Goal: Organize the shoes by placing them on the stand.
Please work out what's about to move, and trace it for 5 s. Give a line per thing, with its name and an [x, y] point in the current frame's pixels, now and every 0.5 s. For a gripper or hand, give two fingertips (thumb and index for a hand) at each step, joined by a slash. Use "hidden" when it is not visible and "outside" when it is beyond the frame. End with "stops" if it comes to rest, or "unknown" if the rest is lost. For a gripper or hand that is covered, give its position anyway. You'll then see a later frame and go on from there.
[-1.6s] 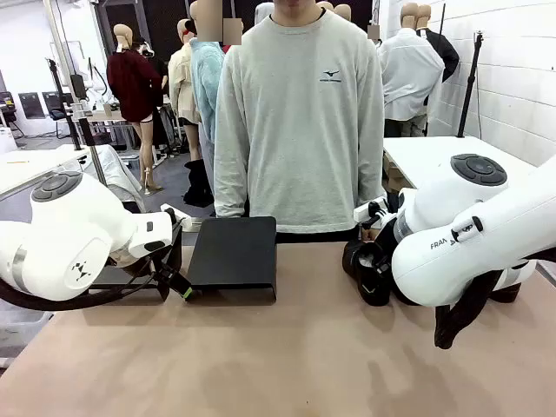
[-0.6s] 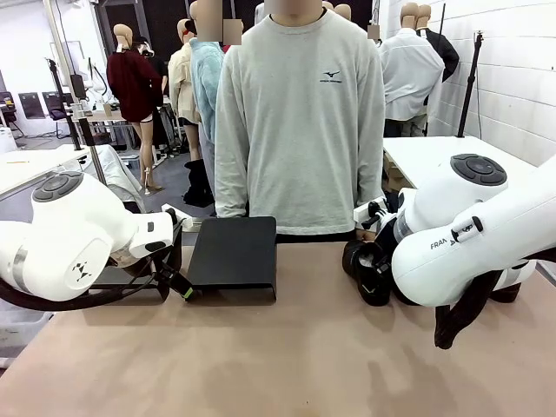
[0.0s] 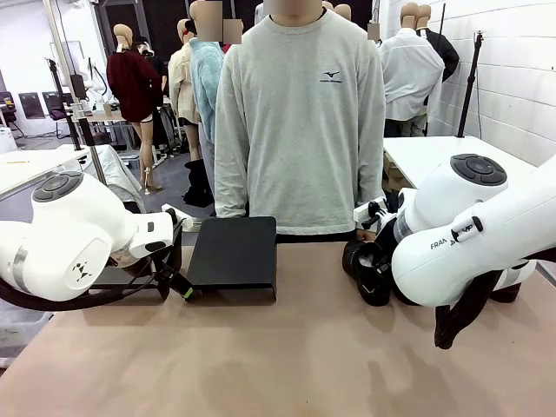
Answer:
black shoe with white paper stuffing: [367, 272] [367, 272] [367, 272] [367, 272] [367, 272] [367, 272] [362, 269] [325, 223] [294, 185] [294, 179] [293, 176]
hand on the right: [359, 239]/[365, 243] [359, 239]/[365, 243] [359, 239]/[365, 243] [360, 239]/[365, 243] [344, 230]/[347, 236] [342, 238]/[354, 242] [344, 235]/[354, 242] [324, 197]/[326, 212] [307, 166]/[304, 187] [306, 162]/[302, 184] [304, 161]/[301, 183]
robot's left gripper: [187, 293]/[161, 277] [183, 286]/[157, 269] [152, 254]/[133, 237] [100, 239]/[88, 228] stops
robot's right gripper: [395, 268]/[367, 287] [396, 262]/[367, 281] [421, 205]/[391, 214] [485, 198]/[458, 199] [482, 221]/[456, 220] stops

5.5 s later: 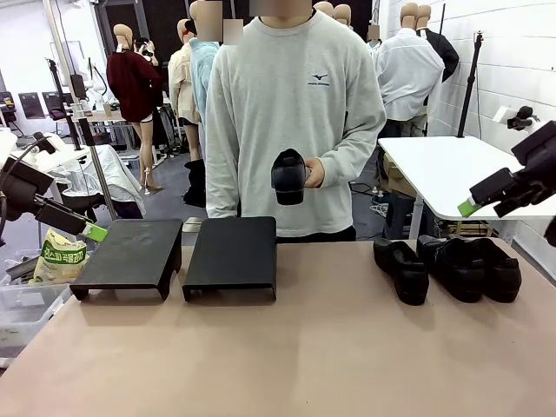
black shoe with white paper stuffing: [290, 176] [286, 175] [290, 172] [299, 166] [305, 161] [304, 157] [298, 161] [304, 167] [302, 164] [305, 170] [297, 162]
black leather loafer: [452, 268] [452, 268] [452, 268] [452, 268] [452, 268] [452, 268] [452, 268] [452, 268] [452, 267] [454, 256] [451, 227]
reddish-brown shoe brush: hidden hidden [249, 208] [263, 171] [287, 134] [291, 143] [292, 130] [297, 145] [291, 138] [291, 148] [290, 136]
hand on the left: outside outside [258, 202]/[247, 216] [266, 159]/[265, 178] [293, 118]/[289, 135] [301, 131]/[296, 140] [304, 119]/[298, 129] [314, 135]/[302, 140] [306, 130]/[297, 137] [305, 138]/[297, 145] [304, 126]/[295, 138]
hand on the right: [303, 162]/[300, 184] [299, 159]/[295, 182] [303, 154]/[299, 179] [314, 151]/[309, 177] [322, 154]/[316, 177] [321, 152]/[312, 174] [316, 154]/[309, 174] [321, 155]/[312, 177] [318, 154]/[311, 176] [320, 156]/[312, 177] [313, 152]/[308, 173]
robot's right gripper: [494, 216]/[461, 214] [503, 218]/[465, 217] [493, 233]/[455, 231] [486, 240]/[448, 240] [470, 245]/[439, 247] [460, 247]/[435, 249] [458, 259]/[434, 261] [459, 266]/[437, 268] [446, 267]/[443, 268] [447, 256]/[446, 256] [439, 225]/[437, 225]

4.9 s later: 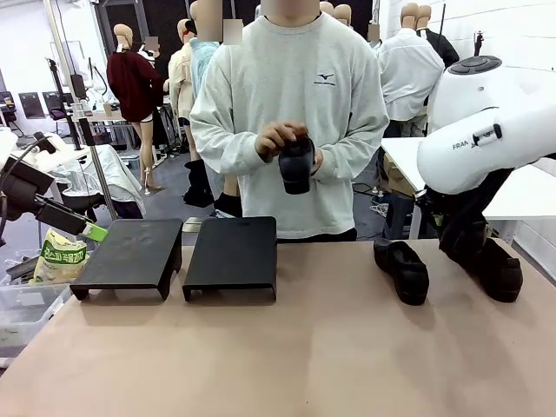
black shoe with white paper stuffing: [297, 163] [296, 158] [294, 152] [294, 143] [291, 143] [300, 154] [293, 148] [296, 158] [290, 158] [285, 156] [287, 152]
black leather loafer: [453, 222] [441, 244] [429, 265] [392, 304] [360, 320] [343, 333] [336, 337] stops
reddish-brown shoe brush: [290, 136] [287, 136] [284, 135] [264, 139] [257, 141] [278, 145] [255, 145] [276, 142] [280, 129] [285, 123] [297, 127]
hand on the left: [304, 127]/[295, 139] [302, 124]/[292, 134] [299, 121]/[288, 128] [259, 123]/[266, 141] [251, 124]/[258, 141] [292, 127]/[287, 136] [251, 128]/[256, 143] [285, 127]/[283, 138] [290, 114]/[288, 126] [292, 113]/[296, 127] [300, 124]/[311, 139]
hand on the right: [314, 152]/[308, 174] [313, 150]/[306, 171] [312, 147]/[304, 168] [314, 142]/[304, 162] [314, 142]/[303, 162] [321, 146]/[311, 167] [315, 147]/[305, 167] [318, 148]/[306, 169] [313, 148]/[302, 168] stops
robot's right gripper: [442, 222]/[440, 223] [441, 239]/[439, 239] [432, 254]/[430, 254] [379, 295]/[377, 295] [341, 324]/[339, 324] [324, 335]/[323, 335] [321, 333]/[306, 333] [331, 328]/[293, 327] [338, 326]/[293, 324] [337, 328]/[293, 326] [344, 301]/[297, 300]

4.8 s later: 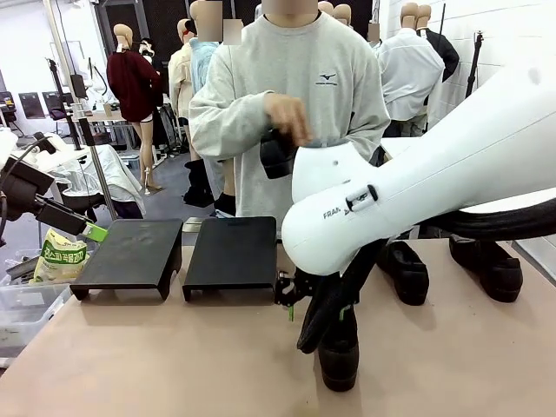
black shoe with white paper stuffing: [284, 153] [291, 151] [291, 150] [288, 153] [286, 148] [289, 136] [291, 136] [293, 137] [294, 137] [294, 128] [292, 126]
reddish-brown shoe brush: [294, 129] [301, 125] [299, 122] [293, 128] [284, 125] [280, 134] [275, 106] [275, 104] [273, 115] [267, 144] [268, 151]
hand on the left: [298, 126]/[308, 141] [303, 122]/[314, 136] [303, 117]/[314, 132] [297, 118]/[307, 132] [289, 114]/[299, 127] [277, 122]/[282, 131] [273, 93]/[274, 109] [276, 91]/[277, 107] [276, 100]/[275, 117] [266, 134]/[265, 149] [260, 149]/[268, 160]
hand on the right: [309, 148]/[299, 167] [312, 150]/[301, 169] [312, 146]/[300, 167] [310, 147]/[298, 167] [309, 146]/[293, 166] [311, 142]/[288, 161] [312, 142]/[293, 161] [316, 145]/[296, 162] [317, 147]/[297, 162] [318, 142]/[299, 151] [316, 142]/[291, 152]
robot's left gripper: [102, 237]/[90, 226] [108, 237]/[95, 225] [167, 271]/[137, 252] [173, 287]/[142, 268] [230, 315]/[190, 296] [289, 313]/[241, 301] [323, 323]/[274, 318] [325, 328]/[276, 325] [339, 328]/[291, 331] [337, 328]/[290, 331] [338, 345]/[293, 348]
robot's right gripper: [337, 322]/[292, 321] [397, 283]/[347, 280] [479, 279]/[426, 265] [482, 279]/[430, 263] stops

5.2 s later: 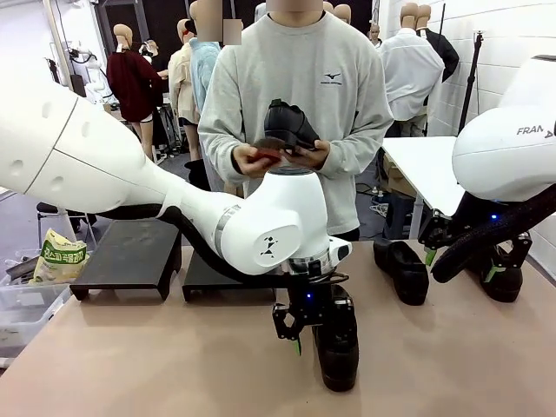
black shoe with white paper stuffing: [291, 127] [293, 129] [293, 133] [294, 128] [296, 134] [296, 138] [308, 152] [323, 156] [327, 157] [325, 169] [326, 187]
black leather loafer: [336, 337] [336, 337] [335, 341] [275, 313] [185, 281] [188, 284] [140, 246] [124, 232] [121, 226] [120, 232] [117, 236]
reddish-brown shoe brush: [268, 151] [286, 159] [295, 163] [274, 159] [255, 157] [283, 173] [267, 178] [260, 185] [270, 188] [275, 191] [274, 198]
hand on the left: [258, 152]/[270, 162] [278, 157]/[279, 169] [290, 160]/[291, 171] [269, 156]/[286, 168] [243, 156]/[255, 166] [277, 171]/[288, 185] [261, 172]/[271, 187] [254, 184]/[265, 196] [266, 186]/[276, 200] [271, 189]/[281, 203] [269, 198]/[279, 210]
hand on the right: [315, 142]/[287, 154] [317, 144]/[294, 157] [317, 145]/[296, 160] [318, 143]/[294, 155] [321, 146]/[289, 158] [320, 149]/[294, 162] [325, 154]/[310, 172] [331, 156]/[301, 169] [335, 156]/[307, 170] [336, 156]/[316, 175] [334, 160]/[326, 184]
robot's left gripper: [340, 349]/[301, 351] [329, 349]/[312, 349] [317, 352]/[315, 352] [258, 326]/[256, 326] [171, 300]/[169, 301] [168, 302]/[166, 303] [124, 264]/[122, 264] [105, 247]/[103, 247] [101, 241]/[99, 241] [108, 248]/[106, 248] [94, 248]/[92, 248]

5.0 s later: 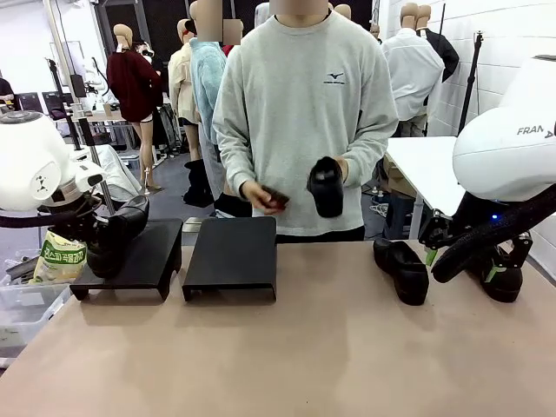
black shoe with white paper stuffing: [326, 187] [334, 245] [333, 266] [337, 269] [342, 272] [346, 275] stops
hand on the right: [334, 160]/[326, 184] [324, 217]/[335, 225] [326, 236]/[338, 244] [330, 238]/[342, 245] [333, 241]/[346, 245] [343, 242]/[354, 245] [365, 239]/[371, 243] [350, 239]/[357, 243] [346, 239]/[353, 243] [351, 237]/[360, 242] [372, 233]/[383, 238]
robot's left gripper: [94, 248]/[92, 248] [89, 247]/[88, 247] [92, 248]/[90, 249] [91, 249]/[83, 249] [96, 245]/[70, 246] [98, 235]/[60, 238] [98, 234]/[60, 237] [98, 235]/[60, 237] [98, 235]/[60, 237] [85, 189]/[45, 197] [113, 233]/[72, 240]

